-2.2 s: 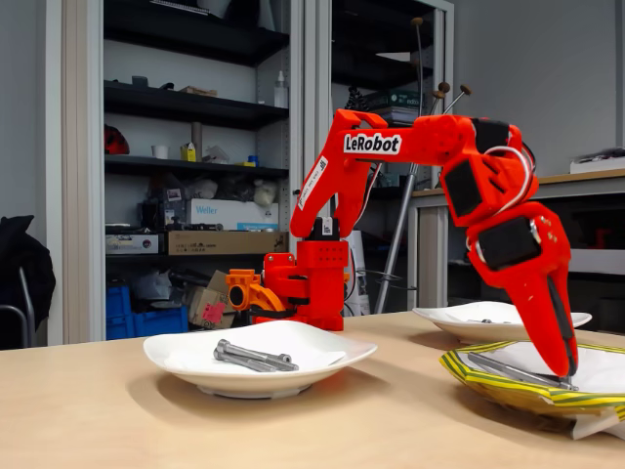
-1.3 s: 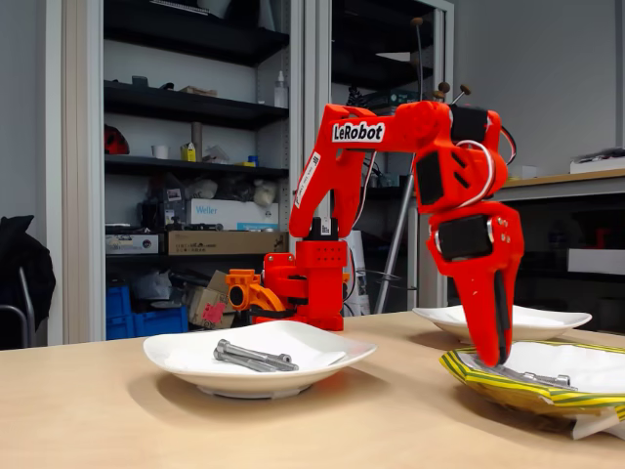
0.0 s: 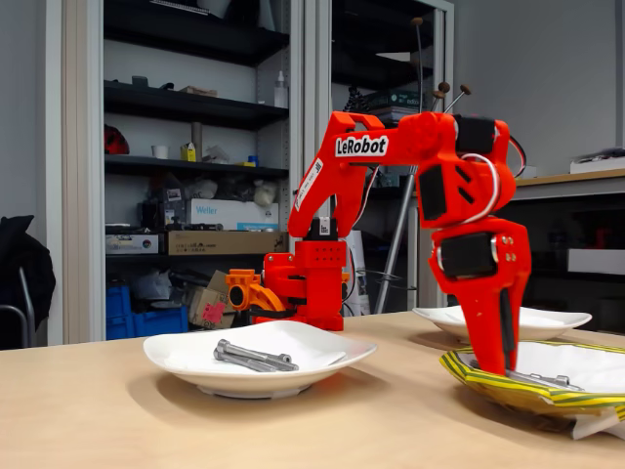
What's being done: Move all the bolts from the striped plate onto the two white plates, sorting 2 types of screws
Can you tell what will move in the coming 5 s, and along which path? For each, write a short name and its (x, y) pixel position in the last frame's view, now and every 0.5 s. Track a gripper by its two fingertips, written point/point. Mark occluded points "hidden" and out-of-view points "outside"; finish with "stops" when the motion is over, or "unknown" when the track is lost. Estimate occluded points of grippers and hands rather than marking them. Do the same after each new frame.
long silver bolt: (511, 375) (416, 299) (318, 321) (279, 345) (279, 354) stops
short silver bolt: (547, 380) (544, 380) (544, 380) (544, 380) (544, 380) (544, 380) (548, 381) (561, 383) (566, 382) (558, 373) (549, 338)
short silver bolt: (555, 384) (555, 384) (555, 384) (555, 384) (555, 384) (555, 384) (555, 384) (555, 384) (556, 383) (551, 380) (542, 346)
gripper: (509, 385)/(509, 385) (423, 275)/(423, 275) (296, 299)/(296, 299) (297, 316)/(284, 318) (455, 327)/(446, 328) (534, 353)/(528, 355) (553, 384)/(547, 387) (561, 393)/(556, 395) (577, 390)/(572, 393) (573, 383)/(572, 384) (558, 350)/(558, 350)

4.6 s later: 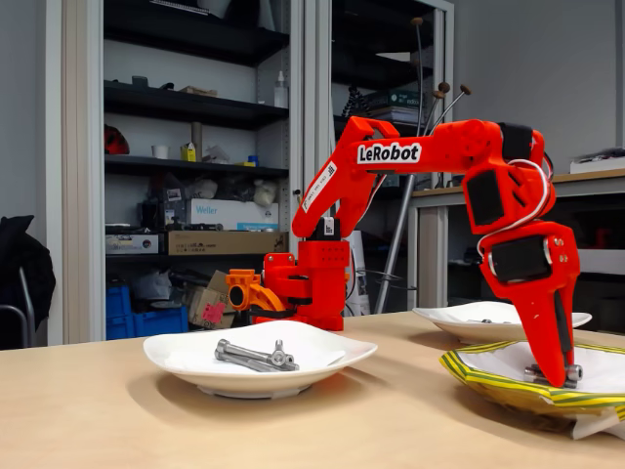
short silver bolt: (557, 371) (547, 330) (534, 298) (524, 276) (527, 295) (530, 313) (532, 324) stops
short silver bolt: (550, 379) (540, 338) (528, 304) (516, 281) (503, 297) (490, 314) (482, 323) stops
gripper: (567, 384)/(567, 384) (556, 343)/(556, 343) (539, 294)/(539, 294) (529, 281)/(529, 281) (526, 293)/(520, 296) (525, 274)/(521, 276) (484, 248)/(484, 248) (421, 325)/(421, 325) (376, 342)/(376, 342) (367, 346)/(367, 346) (367, 346)/(367, 346)

